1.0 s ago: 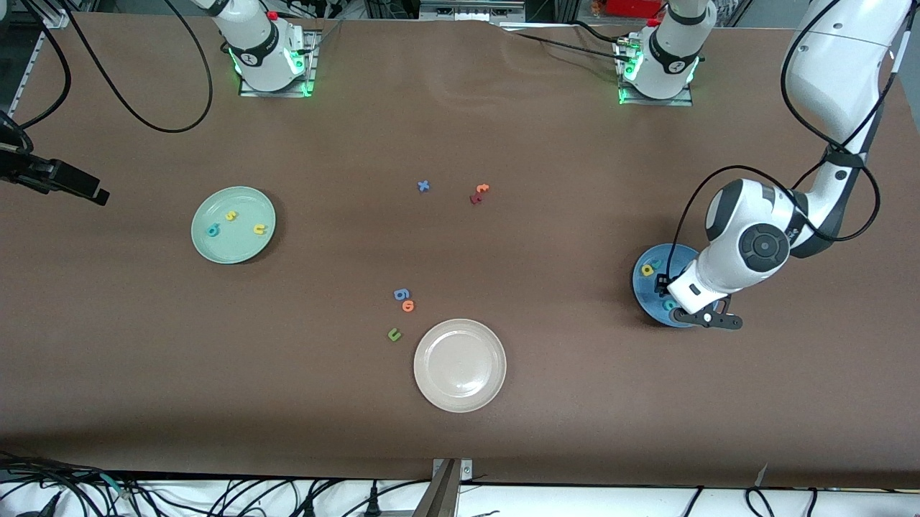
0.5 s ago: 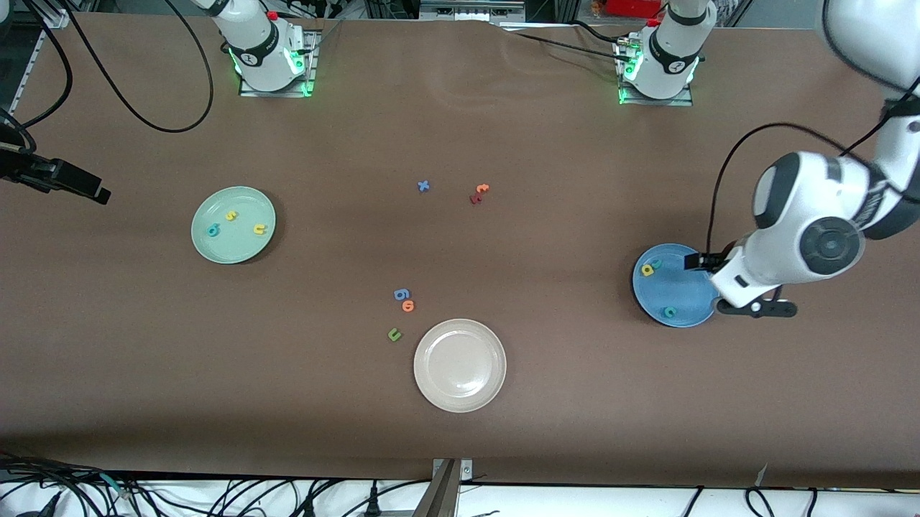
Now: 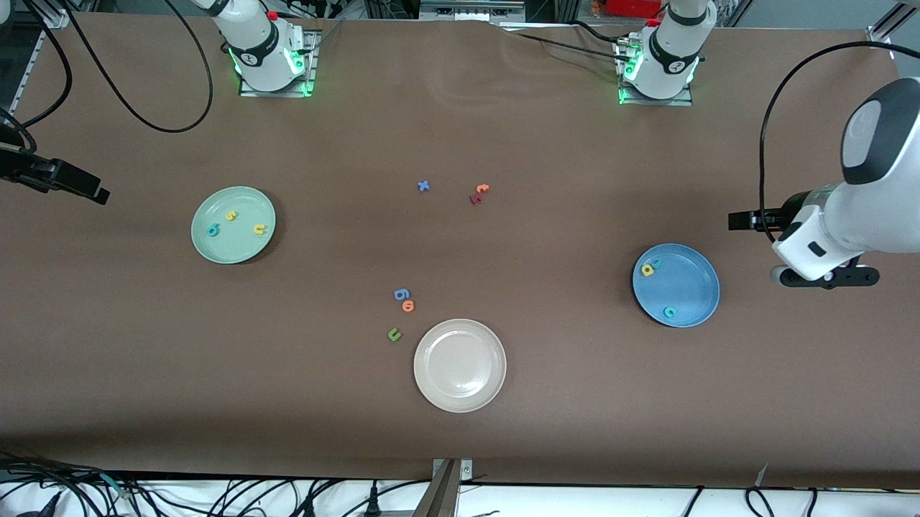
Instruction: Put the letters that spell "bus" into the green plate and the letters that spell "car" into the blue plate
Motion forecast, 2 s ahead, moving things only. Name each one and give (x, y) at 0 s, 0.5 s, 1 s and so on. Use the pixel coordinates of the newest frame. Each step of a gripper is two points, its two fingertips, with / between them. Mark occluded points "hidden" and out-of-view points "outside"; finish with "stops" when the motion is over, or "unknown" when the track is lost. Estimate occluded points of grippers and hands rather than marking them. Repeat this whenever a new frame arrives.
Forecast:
robot's left gripper: (736, 221)/(790, 220) (783, 202)/(840, 195) (777, 189)/(833, 178) (791, 176)/(849, 165) (798, 177)/(855, 164)

